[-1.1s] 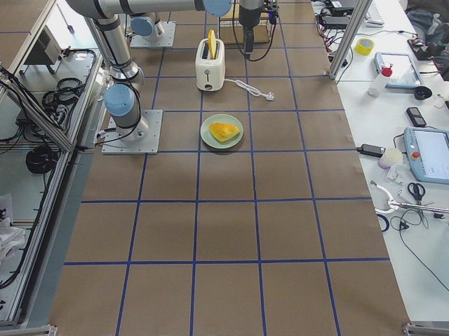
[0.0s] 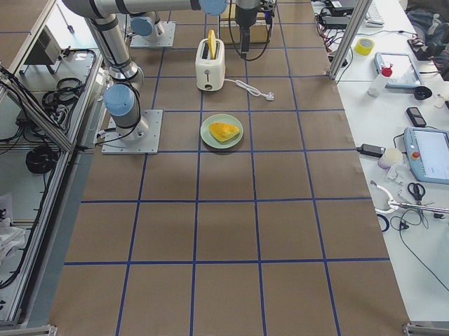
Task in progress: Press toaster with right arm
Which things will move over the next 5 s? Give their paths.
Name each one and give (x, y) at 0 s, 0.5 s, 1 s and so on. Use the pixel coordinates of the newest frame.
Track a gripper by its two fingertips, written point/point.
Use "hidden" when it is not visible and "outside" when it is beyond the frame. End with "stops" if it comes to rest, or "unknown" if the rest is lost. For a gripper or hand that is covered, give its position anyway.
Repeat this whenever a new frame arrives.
toaster lever: (207, 72) (207, 72) (207, 72) (207, 73) (207, 74) (207, 74) (207, 75) (207, 77) (207, 80) (207, 81) hidden
robot gripper: (243, 59)/(244, 57) (222, 62)/(224, 60) (208, 65)/(209, 64) (205, 70)/(208, 70) (203, 75)/(206, 75) (203, 75)/(206, 75) (203, 75)/(206, 75) (204, 77)/(207, 77) (204, 80)/(207, 80) (205, 83)/(208, 83) (205, 86)/(208, 86)

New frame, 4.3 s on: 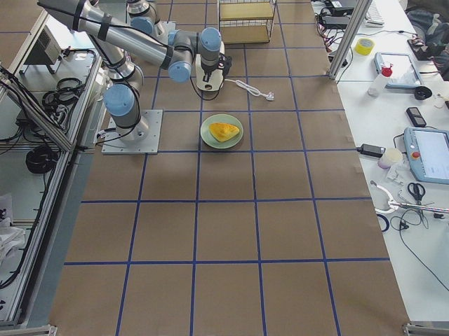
toaster lever: (207, 81) hidden hidden hidden (207, 72) stops
robot gripper: (205, 82)/(208, 82) (205, 85)/(208, 85) (205, 88)/(208, 88) (207, 90)/(210, 90) (216, 87)/(219, 86) (237, 75)/(238, 73) (250, 67)/(250, 64) (254, 63)/(255, 61) (256, 60)/(256, 58) (247, 54)/(248, 53) (244, 53)/(245, 52)

